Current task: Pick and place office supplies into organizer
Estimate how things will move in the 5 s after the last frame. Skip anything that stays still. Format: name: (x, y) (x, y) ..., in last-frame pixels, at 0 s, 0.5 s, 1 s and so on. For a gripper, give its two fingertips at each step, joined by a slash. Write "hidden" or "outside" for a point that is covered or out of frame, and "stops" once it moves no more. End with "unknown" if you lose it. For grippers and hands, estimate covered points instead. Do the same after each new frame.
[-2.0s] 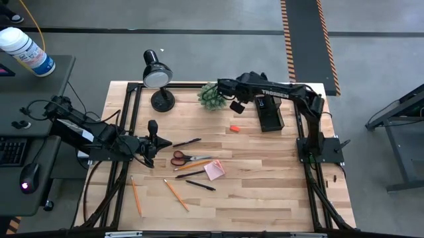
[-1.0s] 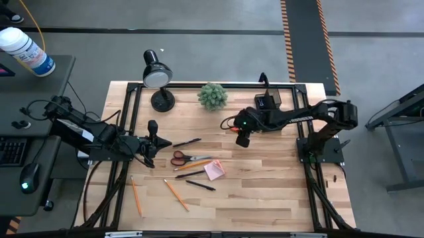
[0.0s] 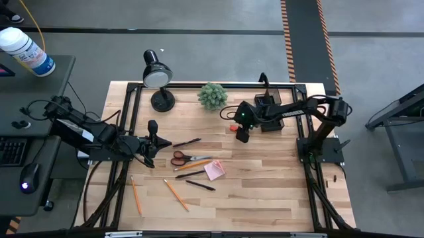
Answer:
small red eraser: (235, 128) (234, 128) (234, 128) (233, 128) hidden hidden hidden hidden (263, 104) hidden (263, 104)
robot's right gripper: (236, 130)/(239, 124) (236, 130)/(237, 126) (236, 131)/(236, 128) (235, 129)/(236, 127) (237, 118)/(238, 115) (258, 100)/(260, 98) (264, 97)/(267, 95) (265, 99)/(268, 96) (265, 99)/(269, 96) (246, 116)/(249, 113) (225, 145)/(227, 141)

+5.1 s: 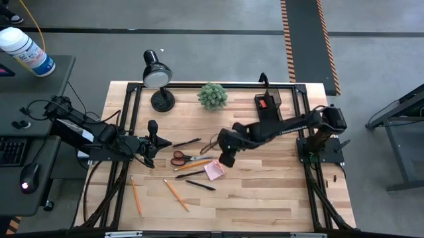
pink sticky note pad: (214, 170) (214, 170) (214, 170) (214, 170) (213, 170) hidden hidden hidden (271, 117) stops
robot's right gripper: (222, 149)/(225, 145) (219, 160)/(224, 155) (215, 167)/(223, 161) (215, 170)/(223, 164) (219, 169)/(221, 167) (228, 162)/(228, 162) (253, 140)/(253, 140) (272, 123)/(272, 123) (277, 114)/(277, 114) stops

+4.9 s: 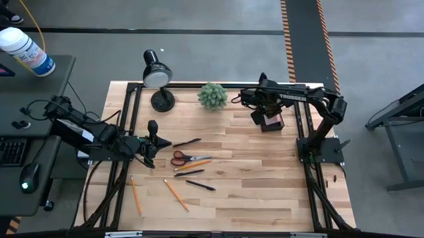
robot's right gripper: (277, 114)/(277, 114) (277, 115)/(277, 115) (275, 117)/(279, 115) (264, 122)/(268, 119) (230, 148)/(233, 144) (225, 187)/(227, 182) (219, 188)/(221, 182) (212, 192)/(213, 187) (214, 190)/(215, 185) (211, 190)/(212, 187) (210, 190)/(210, 190)

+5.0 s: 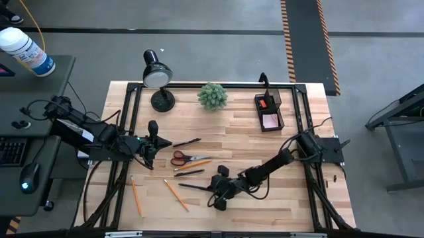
black pen: (194, 187) (207, 158) (219, 130) (219, 130) (219, 130) (219, 130) (219, 130) (219, 130) (216, 131) (214, 133) (211, 135)
robot's right gripper: (210, 190)/(210, 190) (215, 182)/(215, 182) (222, 166)/(222, 166) (216, 149)/(220, 145) (216, 150)/(222, 146) (219, 152)/(225, 148) (219, 146)/(226, 142) (222, 139)/(228, 136) (224, 139)/(225, 138) (224, 143)/(225, 142) (221, 144)/(222, 144)

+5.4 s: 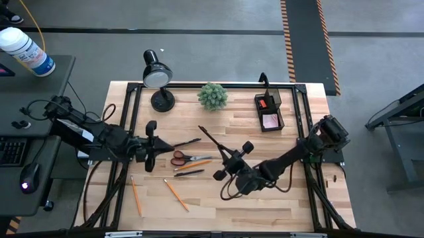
black pen: (209, 137) (198, 148) (193, 155) (191, 153) (188, 152) (186, 153) (187, 152) (188, 152) (189, 152) (190, 147) (204, 132)
robot's left gripper: (175, 149)/(175, 149) (188, 137)/(188, 142) (187, 146)/(184, 156) (190, 149)/(186, 158) (190, 149)/(187, 159) (191, 150)/(187, 160) (191, 151)/(190, 155) (191, 152)/(191, 153) (191, 152)/(191, 154) (194, 146)/(194, 148) (201, 128)/(201, 129)
robot's right gripper: (219, 146)/(220, 145) (208, 153)/(209, 152) (205, 158)/(205, 157) (203, 157)/(204, 156) (201, 155)/(202, 154) (199, 155)/(199, 154) (198, 155)/(198, 154) (198, 156)/(200, 151) (212, 152)/(221, 141) (224, 153)/(233, 144) (224, 157)/(232, 147)

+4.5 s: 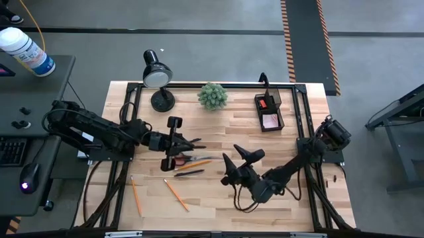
black pen: (190, 147) (204, 132) (220, 116) (244, 95) (240, 95) (236, 94) (231, 91) (231, 89) (231, 90) stops
robot's left gripper: (194, 146)/(194, 148) (201, 128)/(201, 129) (229, 118)/(229, 119) (249, 98)/(249, 100) (256, 91)/(256, 92) (241, 92)/(240, 93) (233, 93)/(232, 94) (233, 93)/(232, 93) (233, 93)/(232, 94) stops
robot's right gripper: (224, 153)/(233, 144) (224, 157)/(232, 147) (233, 173)/(238, 162) (237, 177)/(242, 166) (238, 179)/(242, 168) (232, 158)/(239, 149) (236, 136)/(242, 130) (250, 108)/(256, 104) (231, 102)/(237, 93) (229, 91)/(234, 81) (227, 92)/(230, 82)

